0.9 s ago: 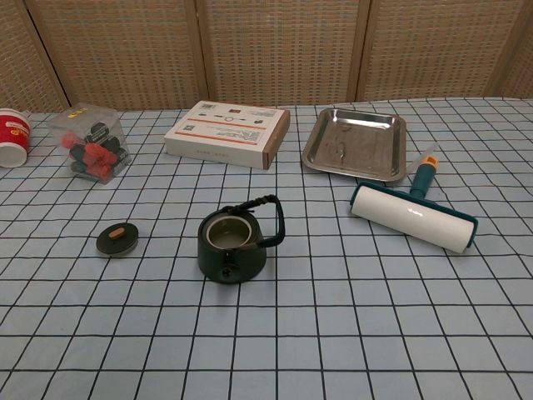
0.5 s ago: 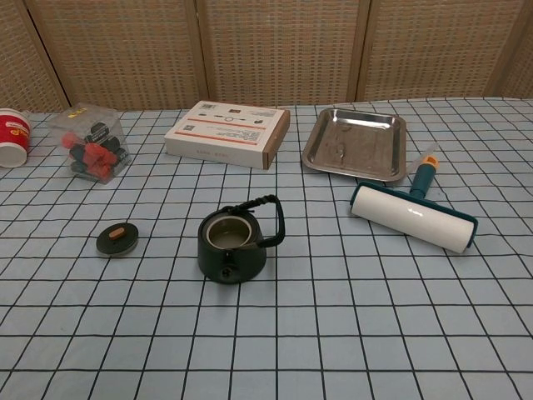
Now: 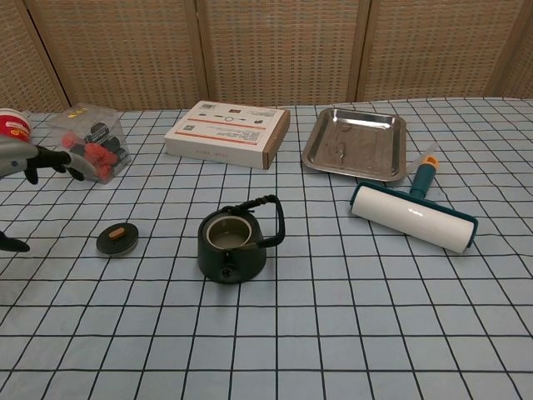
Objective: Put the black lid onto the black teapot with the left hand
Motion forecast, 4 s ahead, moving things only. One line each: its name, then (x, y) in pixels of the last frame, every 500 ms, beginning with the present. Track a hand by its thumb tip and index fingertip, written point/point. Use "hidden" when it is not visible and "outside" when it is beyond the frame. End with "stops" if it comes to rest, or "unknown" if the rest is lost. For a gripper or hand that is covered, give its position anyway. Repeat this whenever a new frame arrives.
black teapot lid with wooden knob: (117, 239) (117, 239) (116, 239) (125, 236) (186, 209) (231, 215) (232, 227) (229, 231) (229, 231)
left robot hand: (29, 248)/(98, 179) (76, 257)/(126, 205) (103, 263)/(138, 223) (119, 258)/(144, 223) (178, 233)/(207, 194) (224, 240)/(252, 199) (221, 242)/(274, 177) (192, 208)/(252, 130) (85, 147)/(132, 67)

